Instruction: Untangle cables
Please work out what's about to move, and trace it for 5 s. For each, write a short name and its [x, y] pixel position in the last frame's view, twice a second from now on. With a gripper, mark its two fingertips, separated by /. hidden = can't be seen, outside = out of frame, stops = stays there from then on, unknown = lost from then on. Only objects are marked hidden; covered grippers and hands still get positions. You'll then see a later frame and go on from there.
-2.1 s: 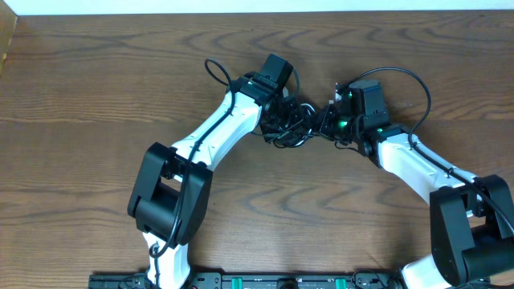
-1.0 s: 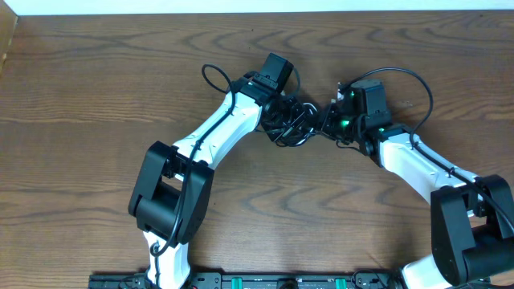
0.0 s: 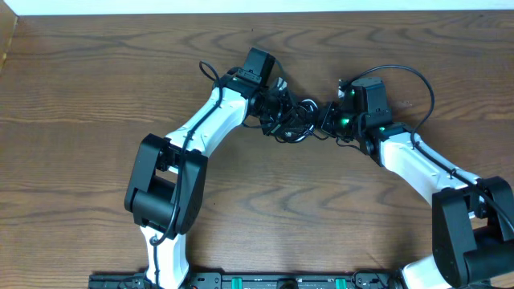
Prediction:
white cable: [299, 120] [303, 120] [301, 118] [297, 130] [296, 130] [296, 131] [297, 132] [298, 132] [300, 128] [300, 131] [299, 133]
robot's left gripper: [309, 124]/[310, 123] [311, 119]/[312, 118] [300, 121]/[301, 121] [277, 127]/[278, 127] [271, 128]/[275, 127] [273, 130]/[280, 128] [276, 134]/[284, 132] [276, 136]/[283, 135] [277, 135]/[284, 134] [276, 135]/[283, 134] [270, 118]/[288, 118]
robot's right gripper: [310, 117]/[310, 117] [316, 118]/[316, 118] [310, 113]/[314, 114] [311, 120]/[323, 124] [297, 133]/[305, 131] [303, 149]/[310, 146] [308, 145]/[314, 142] [314, 144]/[316, 143] [324, 138]/[324, 138] [346, 140]/[348, 139] [334, 127]/[339, 128]

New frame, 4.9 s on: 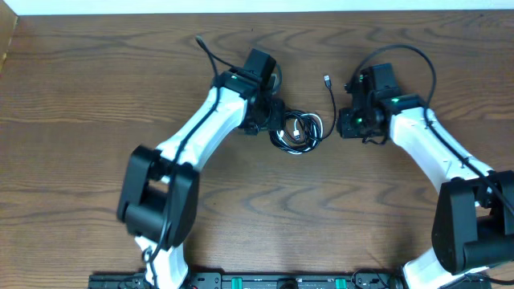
black cable: [300, 127] [299, 128] [292, 136] [290, 139] [287, 143] [286, 146] [285, 147] [285, 148] [292, 146] [302, 145] [304, 147]
white cable: [300, 132] [298, 133] [292, 140] [290, 144] [288, 148] [287, 150] [287, 151] [287, 152] [295, 150] [306, 147] [308, 148]
robot's left gripper: [268, 125]/[286, 124] [280, 108]/[297, 112] [272, 134]/[275, 134] [278, 147]/[281, 147] [282, 125]/[293, 126] [283, 138]/[292, 140] [278, 146]/[287, 148] [281, 147]/[284, 147] [286, 114]/[291, 115] [285, 137]/[290, 137] [286, 142]/[289, 143]
robot's right gripper: [338, 126]/[347, 127] [319, 133]/[323, 135] [317, 148]/[320, 151] [321, 130]/[323, 132] [316, 138]/[321, 142] [317, 146]/[322, 151] [305, 146]/[312, 153] [309, 143]/[309, 143] [312, 122]/[312, 122] stops

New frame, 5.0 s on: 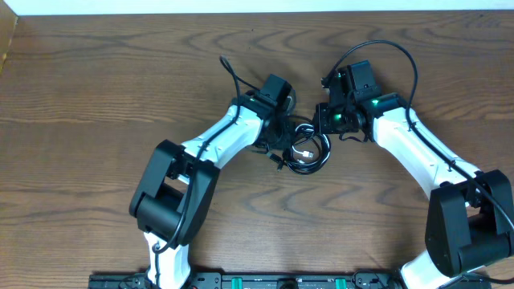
black cable: [304, 147] [303, 149] [304, 149] [308, 152] [310, 151] [310, 150] [310, 148] [305, 141] [304, 138] stops
white cable: [308, 148] [307, 149] [307, 149] [311, 152] [314, 152] [314, 151] [314, 148] [309, 142] [308, 139] stops
robot's left gripper: [286, 142]/[289, 143] [290, 125]/[295, 125] [296, 137]/[302, 137] [301, 150]/[302, 150] [302, 148]/[304, 148] [303, 146]/[304, 146] [301, 143]/[302, 143] [294, 135]/[295, 135] [294, 135]/[295, 135] stops
robot's right gripper: [315, 122]/[315, 122] [312, 151]/[313, 151] [314, 153]/[315, 153] [318, 136]/[325, 138] [321, 132]/[329, 135] [320, 127]/[320, 127] [325, 119]/[325, 119] [310, 119]/[322, 122] [308, 113]/[308, 113] [326, 118]/[326, 118] [329, 116]/[340, 119]

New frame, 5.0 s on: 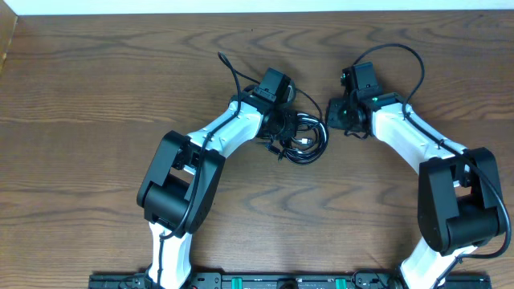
black cable: [302, 135] [303, 135] [305, 135] [304, 135] [296, 134] [293, 134] [293, 135] [287, 137] [280, 139] [276, 140] [274, 141]
white cable: [306, 137] [307, 138] [309, 138] [308, 138] [299, 136] [295, 136] [295, 139] [287, 140] [277, 142] [274, 143] [272, 144]
robot's left gripper: [291, 131]/[292, 131] [291, 131]/[292, 131] [291, 131]/[292, 131] [293, 131]/[294, 132] [285, 131]/[290, 131] [273, 124]/[282, 125] [278, 148]/[281, 148] [270, 147]/[273, 147] [261, 118]/[264, 118] [252, 136]/[255, 136] [263, 148]/[267, 147]
robot's right gripper: [329, 116]/[340, 119] [309, 114]/[321, 119] [320, 119]/[320, 119] [348, 121]/[348, 121] [351, 114]/[363, 120] [338, 106]/[339, 106] [304, 112]/[304, 112] [310, 128]/[310, 128] [300, 154]/[300, 154] [297, 155]/[300, 155] [288, 148]/[292, 146]

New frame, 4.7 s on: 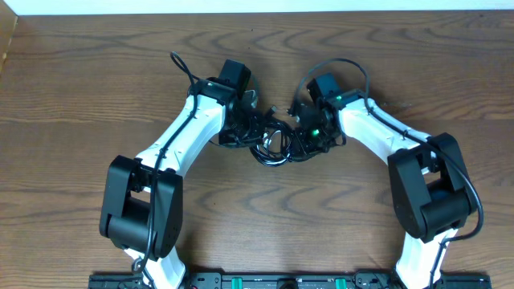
black cable: [275, 140] [273, 141] [272, 141] [271, 142] [267, 133] [265, 129] [266, 132] stops
white cable: [272, 144] [271, 144] [271, 144] [270, 145] [266, 136] [264, 131] [265, 135] stops
robot's left gripper: [259, 143]/[263, 142] [265, 154]/[269, 153] [267, 155]/[271, 154] [268, 155]/[272, 154] [266, 145]/[267, 145] [265, 137]/[266, 136] [264, 145]/[265, 145] stops
robot's right gripper: [292, 153]/[295, 152] [285, 153]/[291, 150] [288, 153]/[295, 148] [288, 156]/[294, 150] [284, 154]/[291, 148] [281, 139]/[292, 128] [282, 143]/[288, 133] [282, 147]/[286, 137] [282, 146]/[286, 137] [283, 146]/[287, 136] [283, 141]/[289, 132]

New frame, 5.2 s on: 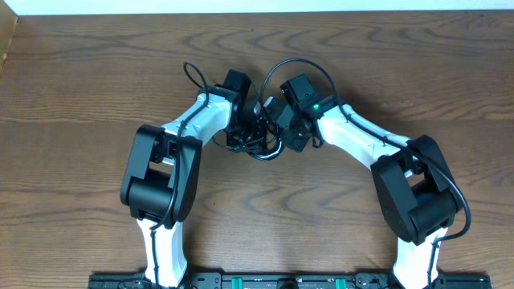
black cable: [266, 135] [269, 134] [270, 133] [272, 133] [274, 132] [274, 132] [274, 132] [276, 125] [276, 119] stops
white cable: [265, 138] [270, 138] [271, 137] [273, 137] [273, 136] [273, 136] [273, 136] [274, 130] [275, 124] stops
robot's left gripper: [266, 149]/[267, 148] [267, 148]/[268, 148] [265, 148]/[266, 148] [259, 138]/[265, 136] [266, 135]/[272, 132] [270, 132]/[279, 128] [259, 120]/[260, 119] [273, 156]/[274, 155] [242, 131]/[243, 131] [244, 118]/[246, 118] [292, 149]/[293, 149]
robot's right gripper: [286, 139]/[291, 130] [292, 135]/[298, 128] [292, 133]/[300, 126] [294, 134]/[307, 123] [300, 124]/[316, 113] [300, 125]/[317, 114] [308, 121]/[327, 111] [309, 117]/[330, 109] [309, 117]/[330, 110] [312, 115]/[343, 107] [326, 112]/[359, 107]

